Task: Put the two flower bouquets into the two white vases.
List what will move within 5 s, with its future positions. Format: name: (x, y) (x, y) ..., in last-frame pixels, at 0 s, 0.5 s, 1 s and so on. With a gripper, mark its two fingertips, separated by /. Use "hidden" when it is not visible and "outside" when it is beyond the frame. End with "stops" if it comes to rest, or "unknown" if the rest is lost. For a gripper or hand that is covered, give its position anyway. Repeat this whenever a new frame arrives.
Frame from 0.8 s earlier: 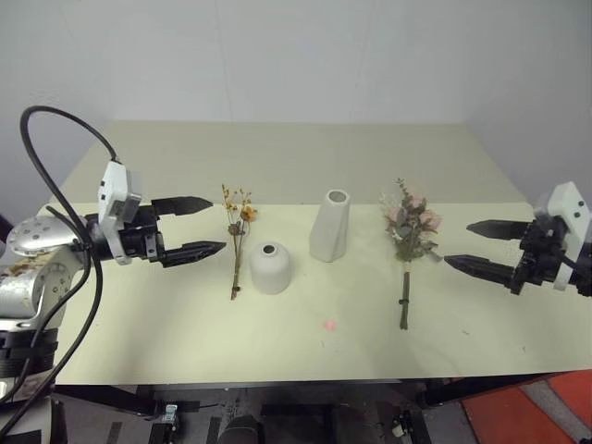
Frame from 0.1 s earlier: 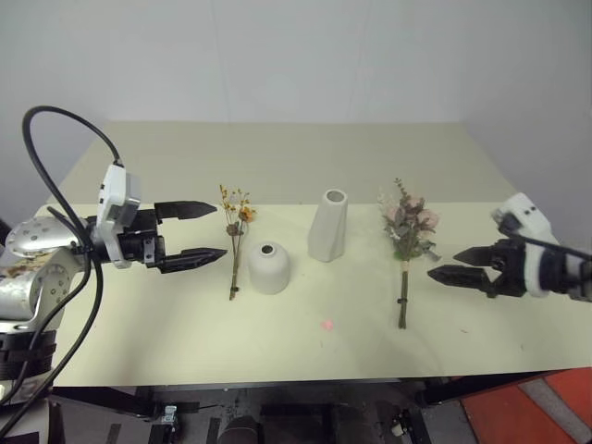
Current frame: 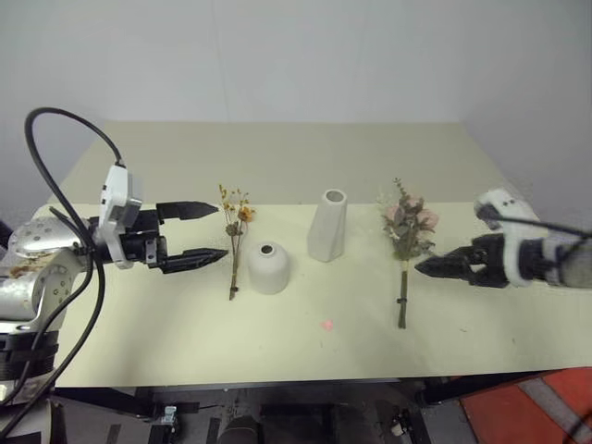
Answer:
pink rose bouquet: (407, 241) (402, 237) (398, 234) (417, 138) (410, 60) (385, 54) (367, 60) (359, 86) (356, 123) (360, 139) (360, 139)
left gripper: (219, 209)/(228, 252) (220, 211)/(230, 253) (221, 212)/(231, 255) (219, 205)/(230, 247) (219, 199)/(229, 240) (219, 199)/(229, 240) (219, 199)/(228, 240) (219, 199)/(228, 240) (215, 199)/(229, 237) (216, 216)/(231, 242) (225, 239)/(232, 250)
right gripper: (433, 260)/(414, 267) (419, 258)/(407, 264) (406, 255)/(399, 260) (403, 191)/(398, 194) (382, 123)/(376, 125) (358, 109)/(351, 112) (341, 113)/(335, 116) (337, 140)/(331, 143) (349, 163)/(327, 177) (370, 192)/(344, 217) (384, 210)/(370, 250)

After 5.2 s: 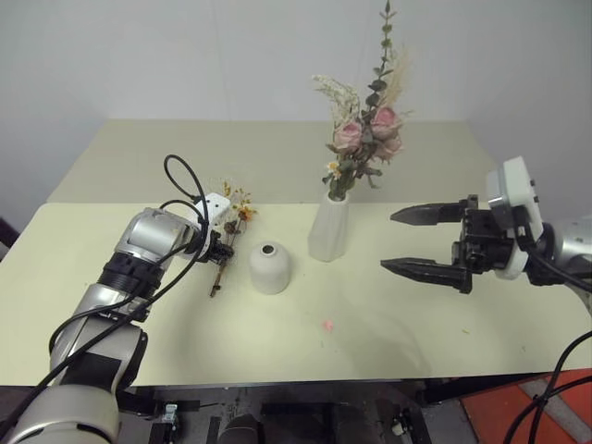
yellow flower bouquet: (230, 235) (232, 157) (245, 102) (263, 120) (281, 138) (295, 153) (287, 151) (279, 150) (280, 166) (287, 192) (282, 200)
left gripper: (229, 248)/(233, 253) (237, 192)/(240, 197) (254, 155)/(257, 159) (268, 170)/(271, 173) (281, 184)/(284, 188) (292, 195)/(295, 199) (287, 194)/(290, 198) (282, 193)/(285, 197) (280, 202)/(283, 208) (262, 213)/(270, 231) (203, 220)/(217, 252)
right gripper: (389, 217)/(380, 263) (396, 220)/(383, 260) (401, 225)/(385, 260) (407, 229)/(391, 265) (413, 233)/(398, 269) (420, 235)/(405, 273) (418, 237)/(403, 275) (416, 240)/(401, 277) (415, 239)/(401, 276) (415, 240)/(400, 276) (414, 244)/(400, 276)

